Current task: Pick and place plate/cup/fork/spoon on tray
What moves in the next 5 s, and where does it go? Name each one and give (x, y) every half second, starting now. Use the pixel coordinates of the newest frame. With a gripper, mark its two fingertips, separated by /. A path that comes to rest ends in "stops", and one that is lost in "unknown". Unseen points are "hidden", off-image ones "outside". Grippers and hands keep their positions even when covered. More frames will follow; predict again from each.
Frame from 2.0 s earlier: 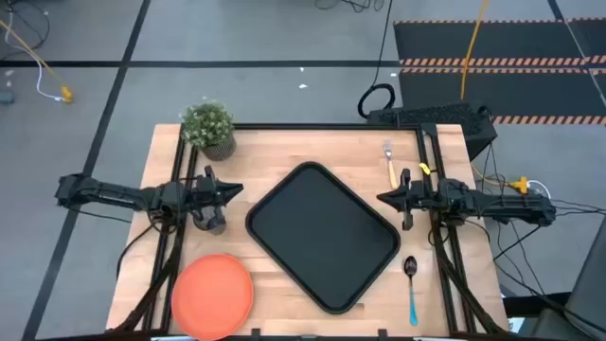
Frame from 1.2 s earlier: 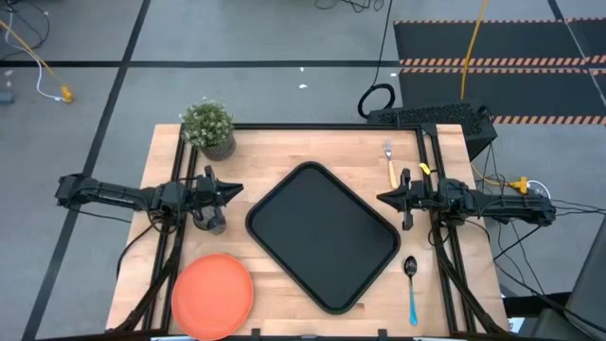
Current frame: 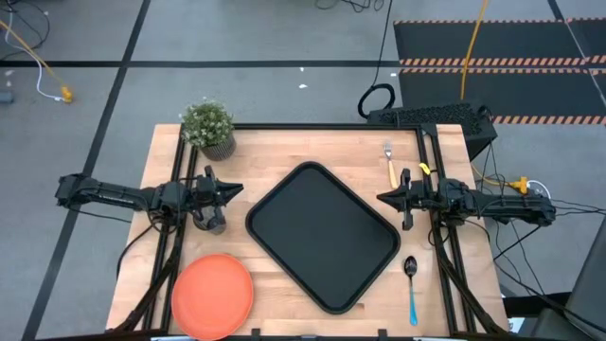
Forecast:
robot's left gripper: (244, 186)/(244, 189) (236, 175)/(236, 178) (231, 166)/(232, 169) (244, 168)/(245, 170) (241, 148)/(243, 151) (249, 125)/(251, 128) (265, 126)/(267, 129) (266, 131)/(268, 134) (264, 127)/(266, 130) (252, 124)/(253, 127) (243, 126)/(245, 128)
robot's right gripper: (376, 199)/(376, 199) (380, 190)/(380, 190) (382, 182)/(382, 182) (376, 190)/(376, 190) (358, 161)/(360, 156) (358, 183)/(363, 176) (355, 189)/(362, 183) (353, 195)/(360, 189) (354, 201)/(360, 194) (355, 205)/(360, 197) (351, 193)/(353, 191)

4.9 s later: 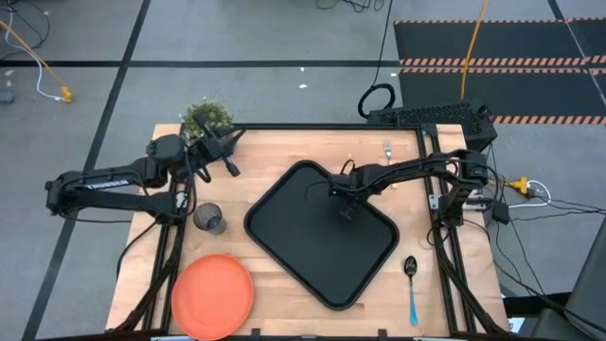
black tray: (321, 235) (329, 230) (320, 230) (315, 233) (315, 233) (313, 235) (313, 233) (316, 224) (317, 223) (318, 227) (318, 222)
robot's right gripper: (354, 196)/(355, 193) (350, 183)/(350, 182) (338, 185)/(338, 185) (332, 185)/(332, 183) (331, 185)/(336, 175) (326, 190)/(327, 186) (323, 184)/(323, 182) (319, 175)/(319, 173) (316, 178)/(316, 176) (314, 178)/(314, 175) (315, 175)/(316, 168)

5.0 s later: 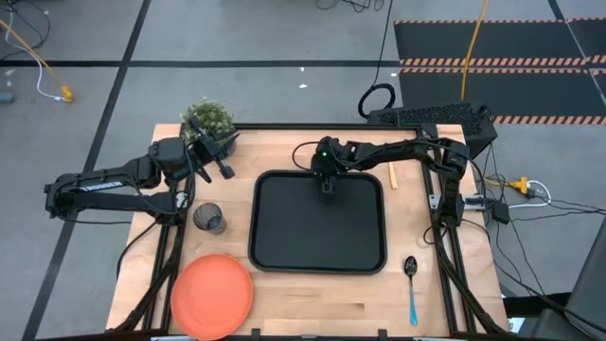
translucent grey cup: (209, 219) (209, 219) (209, 219) (209, 219) (209, 219) (209, 219) (209, 219) (209, 219) (207, 217) (222, 205) (249, 203)
robot's left gripper: (238, 131)/(240, 134) (238, 131)/(240, 134) (238, 132)/(240, 134) (227, 132)/(229, 135) (236, 154)/(238, 157) (225, 169)/(226, 172) (213, 187)/(214, 196) (208, 194)/(208, 208) (206, 200)/(206, 204) (219, 192)/(220, 193) (248, 177)/(248, 177)
robot's right gripper: (315, 175)/(316, 168) (315, 181)/(316, 174) (312, 178)/(312, 171) (300, 191)/(300, 183) (295, 198)/(295, 189) (289, 172)/(290, 163) (295, 177)/(296, 168) (307, 191)/(309, 179) (309, 193)/(311, 180) (318, 173)/(323, 160) (340, 166)/(347, 154)

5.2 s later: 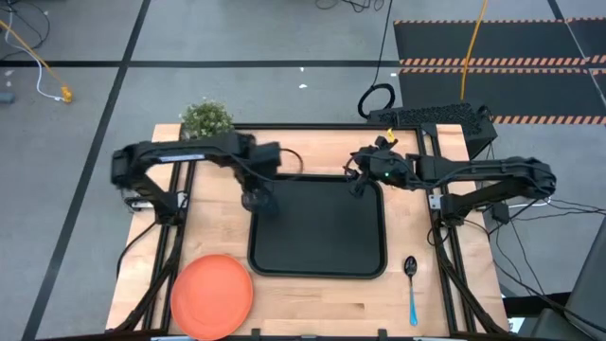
translucent grey cup: (259, 202) (274, 202) (285, 197) (279, 197) (276, 197) (276, 197) (276, 197) (276, 197) (283, 199) (307, 197) (343, 193)
robot's left gripper: (256, 187)/(256, 187) (272, 189)/(272, 190) (278, 184)/(278, 190) (272, 185)/(272, 193) (277, 165)/(277, 174) (260, 164)/(261, 173) (254, 173)/(255, 182) (246, 172)/(247, 181) stops
robot's right gripper: (343, 166)/(351, 155) (331, 181)/(336, 169) (329, 186)/(334, 173) (329, 188)/(334, 175) (324, 200)/(326, 186) (299, 196)/(300, 181) (286, 203)/(284, 189) (286, 214)/(283, 201) (291, 210)/(290, 207) (311, 200)/(311, 199) (347, 196)/(347, 196)

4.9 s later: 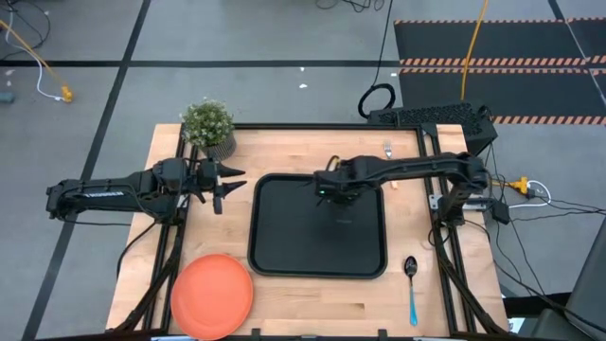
translucent grey cup: (338, 193) (361, 191) (363, 192) (366, 193) (365, 192) (365, 192) (366, 193) (368, 194) stops
robot's right gripper: (342, 196)/(342, 196) (358, 196)/(358, 196) (363, 196)/(363, 196) (365, 200)/(365, 200) (358, 196)/(358, 196) (359, 195)/(359, 195) (363, 200)/(363, 199) (362, 200)/(364, 194) (371, 208)/(374, 200) (371, 208)/(375, 201) (378, 226)/(382, 219)

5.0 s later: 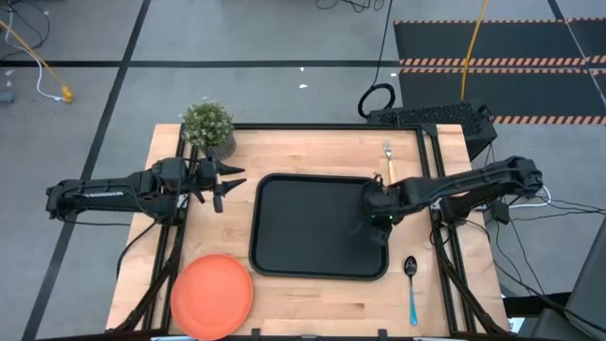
robot's right gripper: (378, 226)/(382, 219) (380, 219)/(384, 212) (378, 211)/(382, 204) (377, 215)/(382, 208) (393, 224)/(401, 221) (390, 227)/(397, 224) (385, 222)/(392, 219) (384, 217)/(391, 213) (392, 223)/(398, 219) (398, 250)/(404, 248) (403, 282)/(411, 281)

